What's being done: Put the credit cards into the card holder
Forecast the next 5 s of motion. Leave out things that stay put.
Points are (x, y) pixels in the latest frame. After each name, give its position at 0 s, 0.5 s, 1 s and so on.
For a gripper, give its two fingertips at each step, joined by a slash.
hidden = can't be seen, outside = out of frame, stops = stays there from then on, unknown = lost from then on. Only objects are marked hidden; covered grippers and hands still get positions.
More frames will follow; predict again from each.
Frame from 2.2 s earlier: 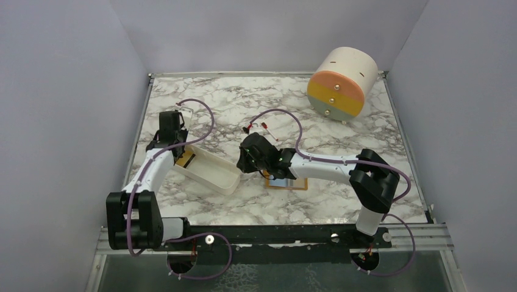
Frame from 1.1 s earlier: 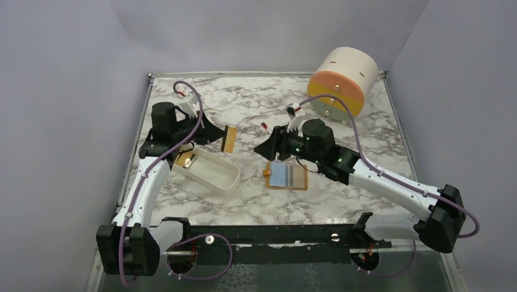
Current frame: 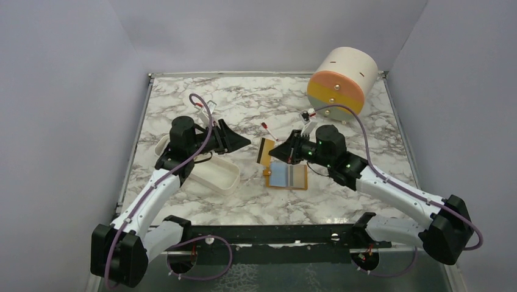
gold card with black stripe: (266, 152) (281, 160) (294, 167) (293, 170) (293, 171) (294, 170) (293, 173) stops
robot's left gripper: (245, 141)/(250, 141) (254, 155)/(259, 155) (265, 164)/(270, 165) (264, 172)/(267, 173) (264, 177)/(266, 177) (265, 179)/(267, 180) stops
robot's right gripper: (270, 151)/(271, 151) (295, 151)/(296, 151) (297, 166)/(297, 166) (295, 168)/(296, 168) (296, 170)/(296, 170) (296, 169)/(296, 169) (296, 173)/(296, 173) (297, 174)/(297, 174) (297, 174)/(298, 174) (296, 177)/(296, 177) (292, 175)/(293, 175)

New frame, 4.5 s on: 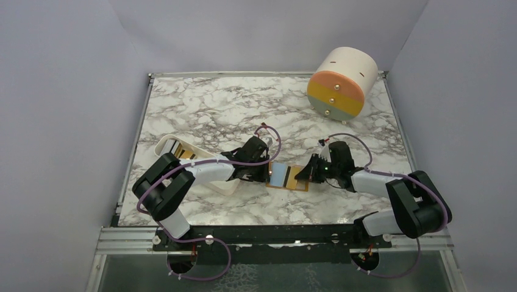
robot's left gripper: (268, 180)/(269, 180) (268, 180)/(270, 180) (270, 180)/(272, 180) (271, 180)/(273, 180) (272, 180)/(273, 181) (272, 180)/(274, 181) (272, 180)/(274, 180) (261, 157)/(272, 161) (200, 125)/(212, 128) (172, 142)/(184, 144) (166, 147)/(178, 150)
robot's right gripper: (296, 177)/(296, 177) (292, 175)/(293, 175) (292, 172)/(298, 173) (286, 176)/(291, 177) (285, 173)/(292, 174) (286, 173)/(292, 174) (287, 173)/(291, 173) (288, 170)/(295, 170) (287, 171)/(294, 171) (285, 174)/(292, 174) (284, 174)/(291, 174)

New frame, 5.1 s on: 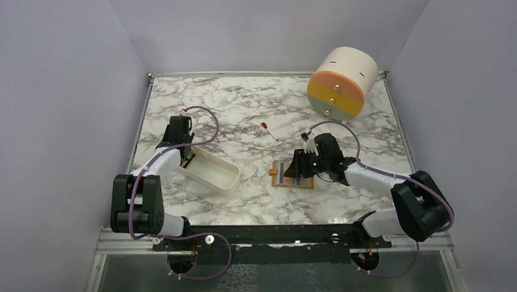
gold card with black stripe: hidden hidden hidden hidden hidden (214, 133) (230, 141) (262, 161) (274, 170) (282, 176) (283, 176)
robot's left gripper: (165, 147)/(177, 150) (165, 147)/(172, 149) (167, 145)/(170, 146) (172, 147)/(172, 147) (175, 132)/(175, 132) (201, 128)/(201, 128) (227, 136)/(227, 136) (262, 157)/(262, 157) (278, 167)/(278, 167) (280, 172)/(280, 172) (282, 172)/(282, 172)
robot's right gripper: (284, 174)/(291, 174) (284, 174)/(291, 174) (284, 175)/(291, 174) (286, 174)/(292, 173) (293, 170)/(300, 169) (303, 168)/(310, 168) (304, 172)/(311, 173) stops

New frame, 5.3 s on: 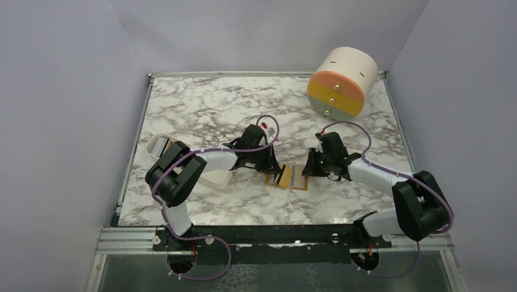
robot's left gripper: (281, 172)/(281, 172) (283, 170)/(283, 170) (286, 171)/(286, 171) (289, 173)/(289, 173) (288, 175)/(292, 175) (278, 166)/(286, 166) (262, 165)/(270, 164) (265, 168)/(272, 167) (268, 165)/(276, 163) stops
robot's right gripper: (303, 173)/(307, 173) (303, 175)/(306, 176) (303, 178)/(306, 179) (300, 176)/(303, 177) (301, 176)/(304, 176) (302, 172)/(305, 172) (287, 170)/(290, 171) (279, 171)/(282, 172) (282, 173)/(284, 174) stops

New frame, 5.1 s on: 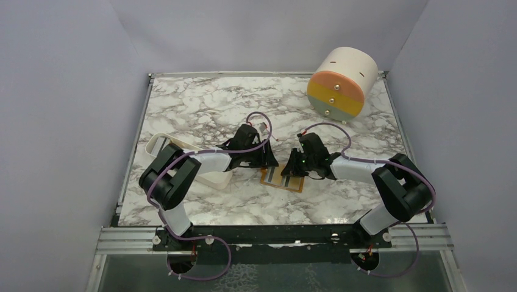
robot's left gripper: (270, 165)/(278, 164) (274, 164)/(282, 163) (282, 166)/(289, 165) (287, 171)/(294, 170) (284, 167)/(292, 166) (231, 135)/(241, 136) (183, 134)/(194, 134) (166, 137)/(178, 139) (160, 142)/(172, 144) (155, 142)/(168, 145) (155, 144)/(168, 147)
robot's right gripper: (282, 174)/(283, 174) (281, 173)/(282, 174) (284, 172)/(287, 172) (294, 171)/(300, 171) (297, 171)/(304, 172) (296, 176)/(302, 177) (295, 172)/(299, 172) (292, 168)/(298, 168) stops

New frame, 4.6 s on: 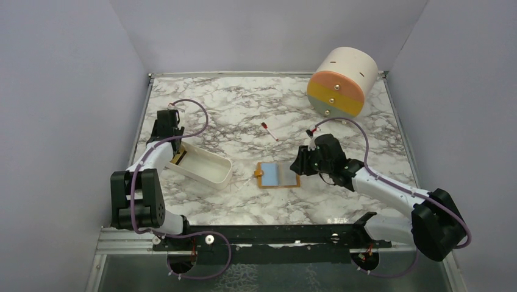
gold printed card: hidden hidden hidden hidden hidden hidden (199, 127) (229, 138) (256, 148) stops
black card: hidden hidden hidden hidden hidden hidden (200, 127) (231, 138) (258, 149) (262, 154) (273, 154)
robot's left gripper: (155, 143)/(168, 146) (155, 144)/(168, 147) (154, 144)/(164, 147) (156, 144)/(162, 146) (161, 143)/(161, 143) (158, 136)/(158, 136) (188, 123)/(188, 123) (224, 133)/(224, 133) (251, 143)/(251, 143) stops
robot's right gripper: (291, 167)/(296, 166) (291, 167)/(296, 166) (290, 166)/(296, 165) (291, 167)/(297, 166) (291, 167)/(296, 166) (292, 170)/(298, 168) (292, 171)/(298, 170) (273, 158)/(279, 158) (264, 152)/(266, 153) (267, 156)/(267, 156) (275, 162)/(275, 162)

